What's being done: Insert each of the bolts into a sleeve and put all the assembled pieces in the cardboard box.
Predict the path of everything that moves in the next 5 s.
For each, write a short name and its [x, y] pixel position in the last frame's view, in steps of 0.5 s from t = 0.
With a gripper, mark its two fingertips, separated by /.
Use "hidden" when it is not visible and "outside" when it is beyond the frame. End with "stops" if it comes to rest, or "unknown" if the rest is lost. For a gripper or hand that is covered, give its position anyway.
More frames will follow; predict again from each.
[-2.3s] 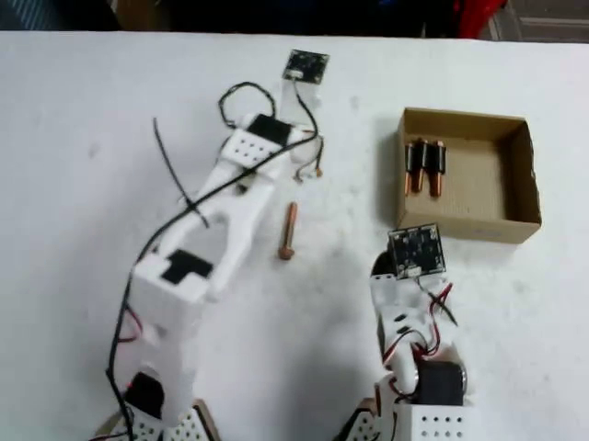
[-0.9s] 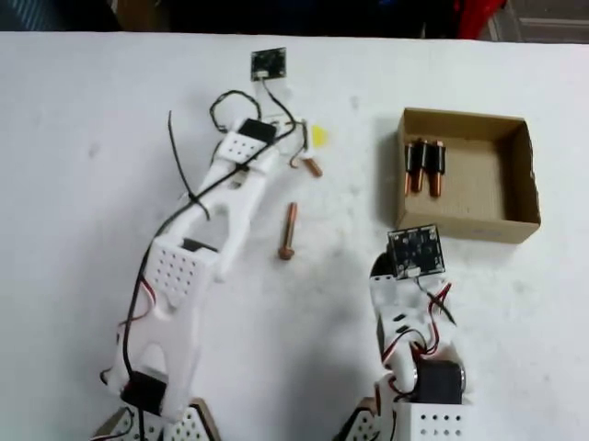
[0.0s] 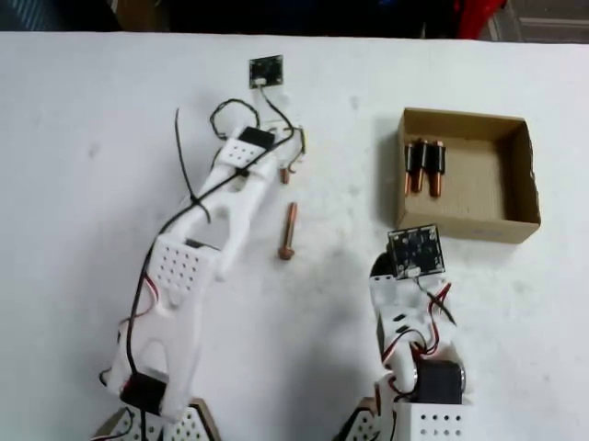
copper bolt: [283, 156] [278, 162] [250, 152] [207, 146] [195, 153] [184, 194] [186, 242] [190, 275] [190, 291] [202, 302] [202, 301]
left gripper: [278, 145]/[290, 144] [273, 150]/[285, 150] [245, 139]/[257, 140] [203, 130]/[215, 132] [191, 135]/[203, 137] [181, 176]/[193, 178] [184, 226]/[196, 228] [187, 260]/[199, 261] [186, 276]/[198, 278] [199, 286]/[211, 289] [199, 286]/[211, 289]

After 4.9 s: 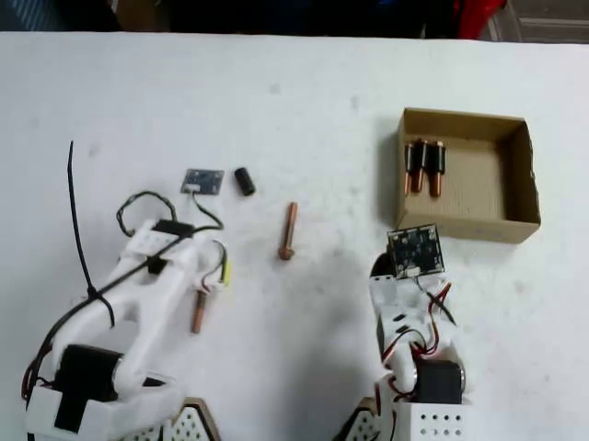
copper bolt: [202, 301] [203, 301] [200, 282] [198, 263] [193, 240] [210, 200] [247, 170] [268, 146] [271, 152] [273, 172] [273, 177]
black sleeve: hidden hidden hidden [325, 257] [305, 251] [296, 243] stops
left gripper: [199, 286]/[211, 289] [200, 286]/[212, 289] [197, 265]/[209, 268] [195, 245]/[207, 248] [192, 221]/[205, 224] [207, 185]/[220, 189] [241, 163]/[256, 168] [261, 142]/[278, 146] [265, 149]/[283, 152] [265, 168]/[284, 173] [265, 172]/[283, 178]
right gripper: [383, 255]/[401, 253] [383, 255]/[401, 253] [352, 259]/[370, 253] [321, 263]/[339, 253] [290, 250]/[306, 239] [282, 239]/[298, 227] stops

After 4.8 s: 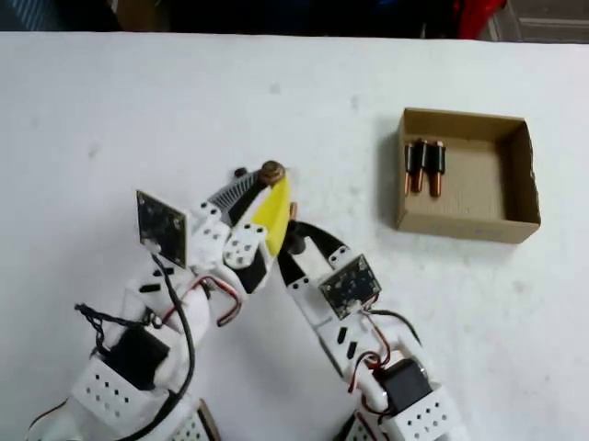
copper bolt: [272, 175] [273, 179] [279, 189] [283, 200] [285, 213] [288, 223] [293, 229] [295, 231] [296, 231] [297, 230] [302, 228]
left gripper: [264, 171]/[283, 177] [266, 175]/[284, 180] [272, 184]/[290, 190] [276, 195]/[294, 201] [278, 208]/[296, 214] [277, 216]/[303, 224] [273, 214]/[319, 230] [263, 202]/[314, 217] [225, 180]/[271, 189] [178, 175]/[193, 175] [151, 200]/[158, 201]
right gripper: [281, 235]/[298, 224] [281, 235]/[298, 224] [281, 235]/[299, 224] [281, 236]/[299, 225] [281, 238]/[300, 228] [281, 238]/[302, 228] [282, 236]/[303, 225] [283, 234]/[304, 224] [284, 233]/[306, 222] [284, 233]/[306, 222] [290, 231]/[312, 221]

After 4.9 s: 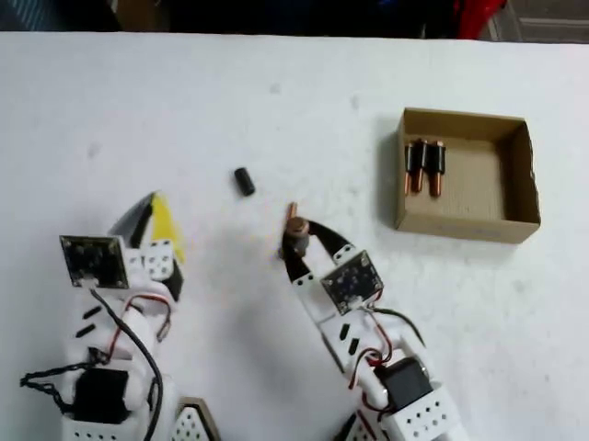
copper bolt: [297, 230] [323, 221] [357, 218] [401, 204] hidden hidden hidden hidden hidden hidden [454, 169]
black sleeve: [298, 239] [324, 230] [358, 228] hidden hidden hidden hidden hidden hidden hidden [452, 160]
left gripper: [153, 193]/[159, 194] [146, 228]/[153, 228] [148, 257]/[156, 257] [154, 281]/[162, 281] [156, 289]/[164, 290] stops
right gripper: [284, 233]/[306, 222] [311, 223]/[333, 214] [345, 220]/[368, 213] [388, 201]/[411, 197] [435, 159]/[458, 159] [453, 144]/[474, 145] [449, 152]/[469, 153] [445, 156]/[465, 157] [438, 153]/[466, 153] [441, 140]/[469, 140] [450, 115]/[480, 116]

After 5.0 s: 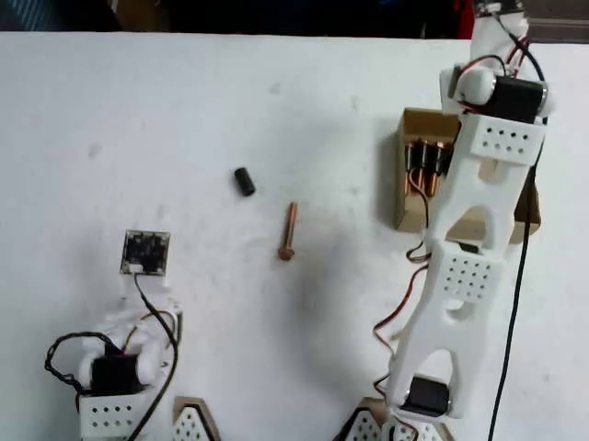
right gripper: [450, 115]/[480, 116] [427, 107]/[458, 105] [329, 140]/[360, 130] [255, 171]/[281, 156] [237, 184]/[261, 169] [237, 185]/[257, 173] [237, 186]/[253, 177] [241, 174]/[258, 165] [246, 162]/[263, 152] [256, 153]/[275, 143] [282, 147]/[302, 135]

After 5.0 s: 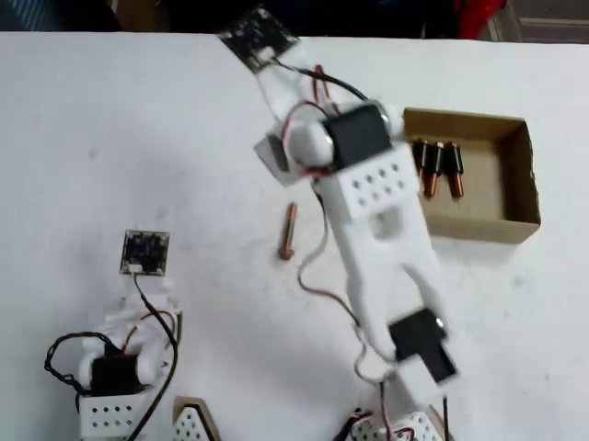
right gripper: [282, 147]/[302, 135] [304, 192]/[325, 179] [322, 238]/[342, 225] [342, 256]/[361, 245] [343, 278]/[361, 267] [343, 292]/[361, 281] [344, 297]/[361, 286] [344, 295]/[362, 284] [347, 293]/[364, 282] [353, 287]/[370, 277] [357, 283]/[373, 273]

